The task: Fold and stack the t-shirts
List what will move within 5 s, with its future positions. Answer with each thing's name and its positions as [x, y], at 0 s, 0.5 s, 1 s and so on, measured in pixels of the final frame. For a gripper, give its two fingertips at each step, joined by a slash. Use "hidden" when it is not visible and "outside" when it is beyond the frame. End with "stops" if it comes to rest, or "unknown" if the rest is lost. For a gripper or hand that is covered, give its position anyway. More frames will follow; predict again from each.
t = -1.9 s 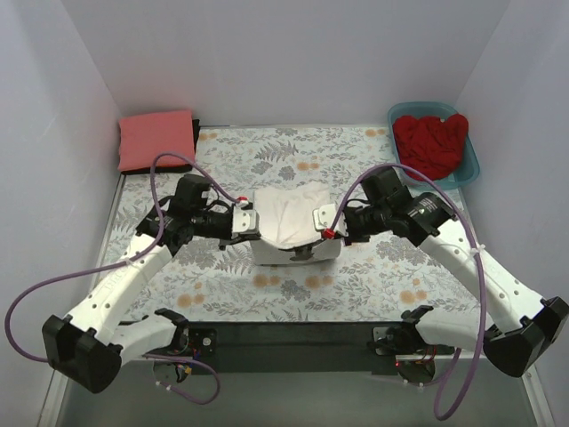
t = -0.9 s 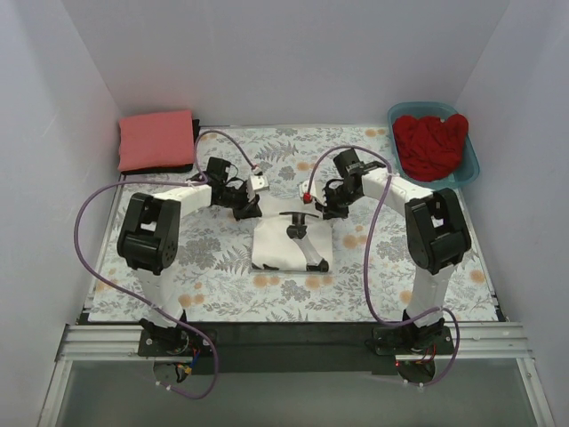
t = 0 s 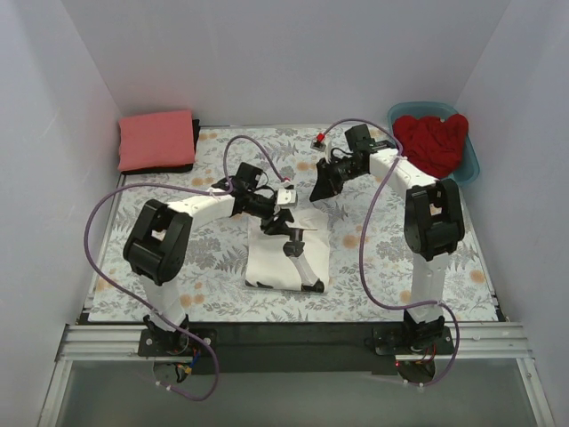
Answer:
robot's left gripper: [293, 222]/[292, 233] [294, 230]/[294, 234] [293, 232]/[292, 234] [292, 226]/[292, 228] [292, 210]/[292, 211] [292, 206]/[292, 207] [289, 207]/[289, 209] [292, 192]/[293, 204] [262, 182]/[269, 192] [257, 207]/[265, 212] [257, 203]/[258, 204]
robot's right gripper: [309, 199]/[310, 198] [304, 204]/[304, 203] [290, 216]/[291, 216] [288, 229]/[289, 229] [289, 231]/[289, 231] [289, 233]/[290, 233] [292, 219]/[294, 217] [317, 196]/[325, 189] [327, 203]/[334, 197] [321, 220]/[327, 215] [326, 210]/[326, 210]

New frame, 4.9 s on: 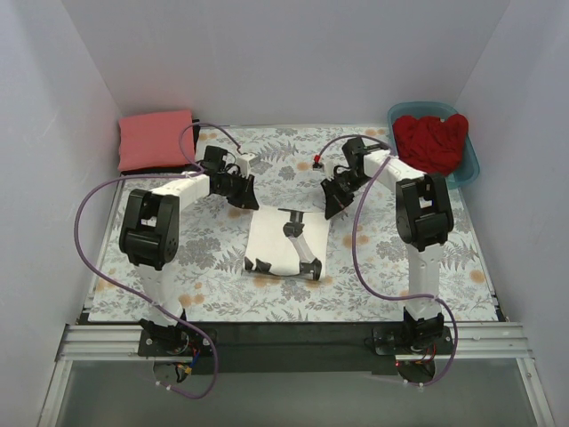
white t-shirt with black print: [287, 243] [289, 230] [290, 217] [291, 215] [291, 215] [291, 215] [291, 215] [291, 215] [290, 216] [289, 216] [284, 219]
robot's left gripper: [258, 207]/[259, 207] [254, 190]/[258, 191] [230, 187]/[235, 185] [281, 230]/[282, 228] [270, 245]/[272, 242] [225, 222]/[229, 214] [204, 224]/[215, 209] [203, 225]/[214, 210] [210, 236]/[222, 219] [234, 231]/[246, 211] [251, 220]/[261, 198]
robot's right gripper: [327, 217]/[327, 217] [322, 192]/[327, 187] [310, 183]/[316, 176] [300, 231]/[302, 231] [312, 239]/[314, 241] [301, 209]/[307, 204] [258, 239]/[263, 224] [257, 253]/[260, 240] [260, 245]/[260, 245] [254, 231]/[254, 231] [247, 226]/[247, 226]

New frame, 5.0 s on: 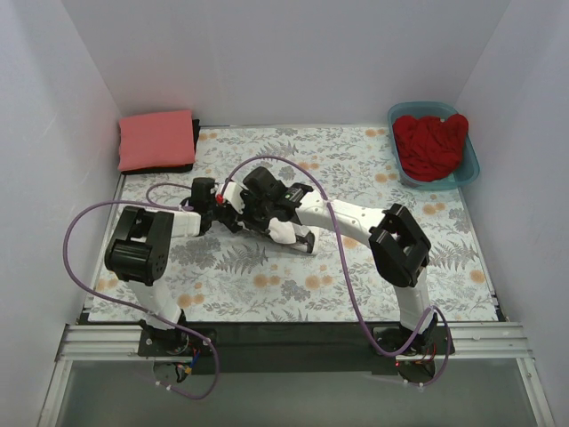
white t-shirt with black print: [284, 219] [284, 219] [278, 215] [244, 173] [215, 143] [194, 123] [190, 117] [181, 126] [172, 136] [167, 139] [163, 140]
robot's left gripper: [251, 220]/[261, 198] [259, 211]/[265, 196] [262, 203]/[263, 202] [235, 158]/[237, 157] [202, 118]/[204, 118] [193, 104]/[195, 104] [188, 94]/[191, 94] [171, 102]/[173, 102] [155, 114]/[158, 114] [145, 123]/[148, 123] [118, 119]/[143, 118]
robot's right gripper: [247, 226]/[247, 226] [246, 226]/[246, 226] [242, 222]/[246, 212] [285, 193]/[302, 173] [294, 199]/[311, 179] [294, 199]/[311, 180] [294, 200]/[310, 180] [294, 201]/[311, 181] [294, 206]/[310, 187] [294, 208]/[310, 189] [299, 202]/[316, 184]

